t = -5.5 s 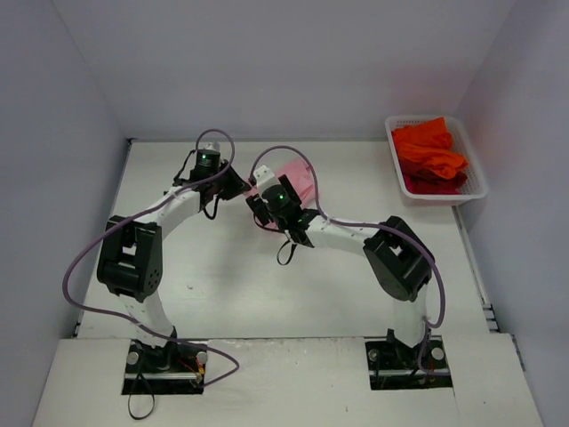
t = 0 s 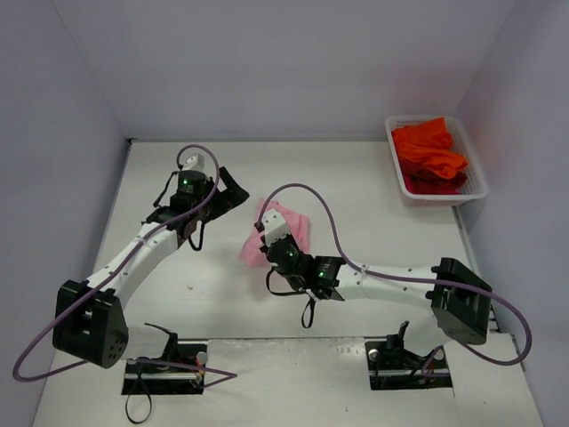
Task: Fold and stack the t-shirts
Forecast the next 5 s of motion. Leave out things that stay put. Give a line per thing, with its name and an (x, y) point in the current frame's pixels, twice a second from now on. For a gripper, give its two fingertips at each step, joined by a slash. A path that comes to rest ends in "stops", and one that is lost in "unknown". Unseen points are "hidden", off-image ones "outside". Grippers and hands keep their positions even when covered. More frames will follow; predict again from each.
pink t-shirt: (277, 234) (277, 226) (277, 218) (279, 215) (282, 212) (286, 211) (291, 210) (293, 208) (296, 204) stops
robot's left gripper: (224, 207)/(246, 194) (225, 211)/(248, 198) (228, 210)/(250, 197) (246, 227)/(266, 213) (256, 221)/(273, 207) (267, 220)/(281, 205) (273, 213)/(285, 199) (274, 215)/(287, 200) (279, 218)/(292, 204) (280, 216)/(293, 202) (277, 203)/(292, 189)
robot's right gripper: (273, 243)/(273, 243) (278, 228)/(279, 228) (275, 225)/(275, 224) (281, 219)/(282, 218) (284, 216)/(284, 215) (287, 216)/(287, 215) (289, 214)/(289, 214) (298, 209)/(298, 208) (306, 204)/(307, 204) stops

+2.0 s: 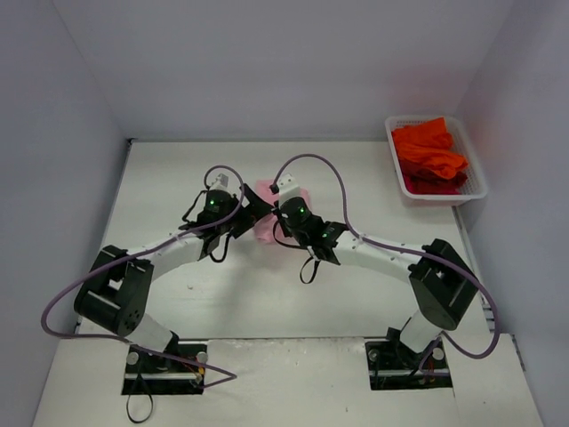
pink t-shirt: (282, 212) (286, 211) (291, 210) (293, 208) (296, 205) (298, 204) (299, 204) (305, 205) (313, 207) (314, 210) (310, 213)
robot's left gripper: (255, 221)/(273, 207) (266, 220)/(280, 205) (272, 214)/(285, 199) (274, 214)/(287, 200) (279, 218)/(291, 204) (280, 217)/(293, 203) (277, 205)/(291, 192) (285, 197)/(299, 184) (299, 206)/(310, 193) (303, 213)/(315, 200) (301, 217)/(313, 204)
robot's right gripper: (284, 216)/(284, 216) (286, 216)/(287, 215) (289, 215)/(289, 215) (297, 209)/(297, 209) (307, 204)/(307, 204) (306, 204)/(307, 204) (309, 203)/(309, 203) (311, 206)/(311, 206) (313, 208)/(313, 208) (318, 202)/(319, 202) (321, 204)/(321, 204)

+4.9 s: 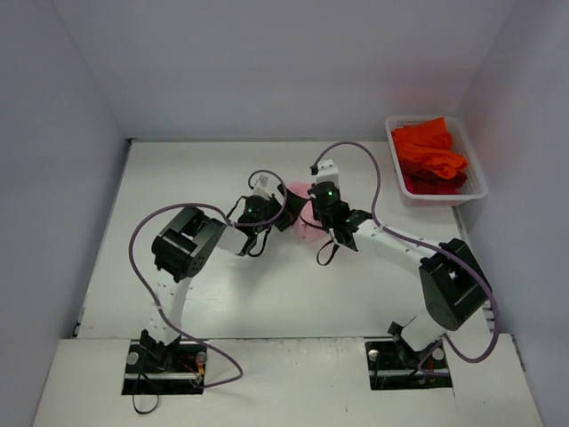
pink t-shirt: (312, 211) (306, 216) (300, 216) (297, 215) (295, 214) (294, 214) (292, 213) (290, 212) (286, 212) stops
robot's left gripper: (302, 215)/(314, 203) (296, 222)/(309, 210) (293, 225)/(305, 213) (290, 228)/(303, 216) (290, 228)/(304, 216) (291, 228)/(304, 217) (293, 230)/(307, 218) stops
robot's right gripper: (321, 202)/(321, 202) (320, 205)/(320, 205) (324, 204)/(324, 204) (321, 207)/(322, 207) (316, 204)/(316, 204) (308, 198)/(308, 198) (303, 196)/(304, 196) (299, 194)/(299, 194) (283, 198)/(283, 198) stops

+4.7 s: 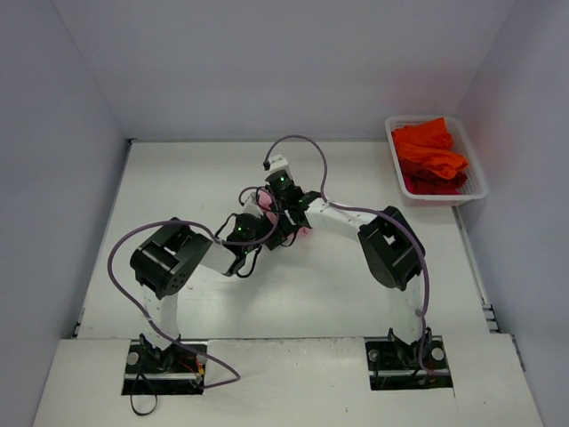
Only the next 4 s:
pink t-shirt: (284, 213) (281, 213) (280, 213) (275, 215) (269, 218) (263, 220) (258, 221) (254, 223) (252, 223)
robot's left gripper: (293, 233)/(306, 222) (292, 230)/(305, 219) (288, 226)/(303, 215) (283, 227)/(300, 216) (271, 222)/(291, 213) (256, 220)/(278, 210) (233, 210)/(255, 198) (220, 211)/(243, 197) (198, 209)/(220, 193)
robot's right gripper: (279, 200)/(280, 200) (278, 196)/(279, 196) (275, 190)/(275, 190) (274, 191)/(274, 191) (274, 192)/(274, 192) (273, 194)/(273, 194) (271, 195)/(272, 195) (262, 204)/(262, 204) (260, 206)/(260, 206)

